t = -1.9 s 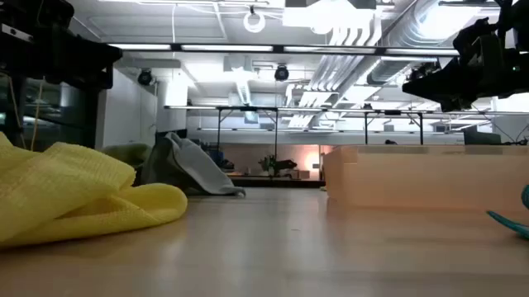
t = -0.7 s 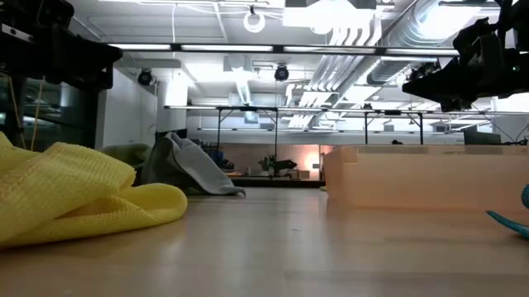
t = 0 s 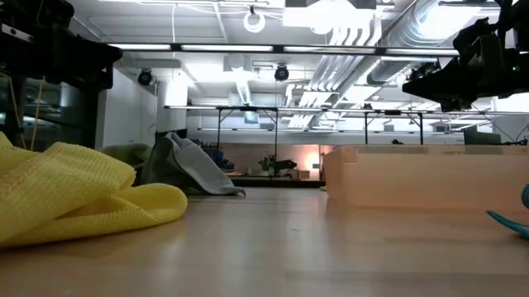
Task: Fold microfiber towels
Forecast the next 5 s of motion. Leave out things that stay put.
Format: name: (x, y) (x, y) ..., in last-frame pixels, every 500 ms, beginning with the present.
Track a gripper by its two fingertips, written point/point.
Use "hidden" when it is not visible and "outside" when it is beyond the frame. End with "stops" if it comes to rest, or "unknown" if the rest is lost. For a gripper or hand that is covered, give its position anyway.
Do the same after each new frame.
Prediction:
gray towel: (187, 168) (187, 168) (187, 168) (187, 168) (187, 168) (187, 168) (187, 168) (187, 168) (187, 169) (195, 164) (203, 158)
robot's left gripper: (121, 54)/(120, 54) (121, 54)/(120, 54) (121, 54)/(120, 54) (121, 54)/(121, 54) (121, 54)/(120, 54) outside (167, 15)/(164, 3) (147, 143)/(146, 136) (137, 182)/(152, 185) (159, 175)/(160, 175) (194, 101)/(195, 101)

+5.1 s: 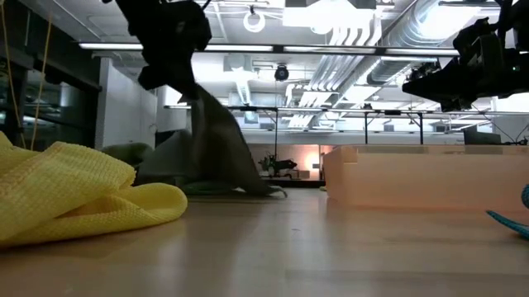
gray towel: (205, 157) (203, 157) (201, 158) (201, 158) (201, 158) (201, 158) (201, 158) (203, 156) (207, 155) (230, 124) (246, 112)
robot's left gripper: (195, 101)/(195, 101) (195, 105)/(195, 105) (199, 100)/(199, 100) (199, 100)/(199, 100) (200, 101)/(200, 101) (200, 101)/(200, 101) (200, 101)/(200, 101) (200, 100)/(200, 100) (200, 90)/(200, 90) (201, 44)/(201, 44) (216, 39)/(216, 39)
robot's right gripper: (402, 90)/(402, 90) (402, 90)/(402, 90) (402, 90)/(402, 90) (403, 62)/(403, 62) (378, 26)/(378, 26) (319, 94)/(317, 104) (284, 163)/(275, 162) (278, 196)/(271, 192) (281, 188)/(281, 188) (279, 81)/(279, 81) (312, 59)/(312, 59)

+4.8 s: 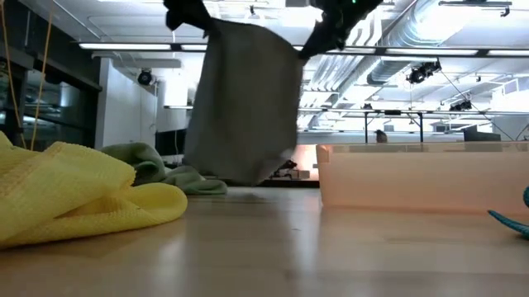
gray towel: (245, 106) (248, 122) (251, 139) (254, 153) (258, 156) (263, 160) (257, 128) (249, 105) (248, 144) (250, 151) (254, 158)
robot's left gripper: (215, 34)/(215, 34) (215, 43)/(215, 43) (204, 101)/(204, 101) (178, 127)/(178, 127) (206, 133)/(206, 133) (203, 146)/(203, 146) (208, 78)/(208, 78) (203, 56)/(203, 56) (193, 111)/(193, 111) (175, 107)/(175, 107) (186, 138)/(186, 138)
robot's right gripper: (301, 58)/(301, 58) (313, 44)/(313, 44) (321, 95)/(321, 95) (327, 109)/(327, 109) (332, 142)/(332, 142) (327, 140)/(327, 140) (307, 87)/(307, 87) (304, 54)/(304, 54) (310, 114)/(310, 114) (322, 122)/(322, 122) (320, 126)/(320, 126)

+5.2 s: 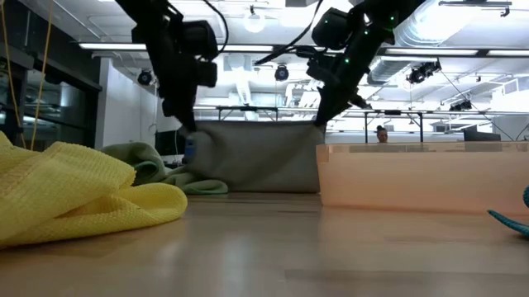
gray towel: (255, 158) (260, 133) (277, 129) (273, 140) (269, 151) (266, 161) (267, 166) (267, 171) (266, 176) (266, 181) (266, 181)
robot's left gripper: (193, 130)/(193, 130) (212, 79)/(212, 79) (223, 87)/(223, 87) (212, 121)/(212, 121) (199, 121)/(199, 121) (196, 128)/(196, 128) (202, 155)/(202, 155) (206, 152)/(206, 152) (196, 154)/(197, 155) (205, 148)/(208, 150) (180, 145)/(180, 144)
robot's right gripper: (320, 126)/(320, 126) (317, 89)/(317, 89) (332, 84)/(332, 84) (335, 118)/(335, 118) (346, 135)/(346, 135) (333, 136)/(333, 136) (321, 140)/(321, 140) (323, 146)/(323, 146) (314, 151)/(314, 151) (310, 144)/(319, 147) (322, 104)/(331, 109)

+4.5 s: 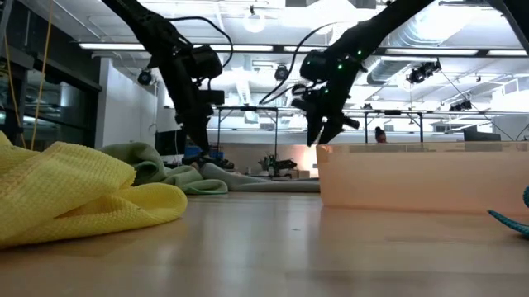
green towel: (154, 171) (147, 171) (140, 171) stops
robot's left gripper: (205, 148)/(208, 150) (180, 145)/(180, 144) (136, 182)/(136, 182) (151, 150)/(151, 150) (217, 124)/(217, 124) (221, 131)/(221, 131) (223, 127)/(224, 127) (215, 146)/(229, 142) (218, 171)/(232, 170) (210, 174)/(225, 173) (205, 181)/(220, 180)
robot's right gripper: (310, 144)/(319, 147) (322, 104)/(331, 109) (324, 98)/(333, 105) (357, 117)/(367, 118) (352, 165)/(362, 168) (428, 179)/(429, 178) (385, 125)/(388, 126) (338, 103)/(347, 112) (331, 111)/(339, 120) stops

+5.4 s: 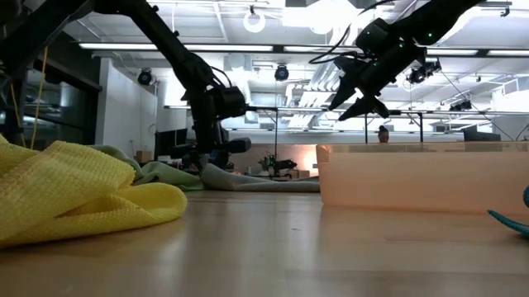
robot's left gripper: (211, 183)/(220, 182) (213, 183)/(214, 183) (214, 158)/(214, 158) (211, 162)/(211, 162) (206, 160)/(213, 160) (243, 151)/(254, 147) (248, 164)/(258, 161) (245, 193)/(245, 193) (228, 180)/(228, 180) (233, 176)/(233, 176) (232, 176)/(233, 177)
robot's right gripper: (330, 110)/(339, 119) (330, 111)/(339, 120) (329, 110)/(338, 119) (330, 110)/(338, 119) (330, 110)/(338, 119) (324, 127)/(333, 136) (301, 156)/(311, 163) (325, 165)/(336, 168) (315, 164)/(323, 168) (312, 183)/(322, 185) (315, 178)/(324, 181)

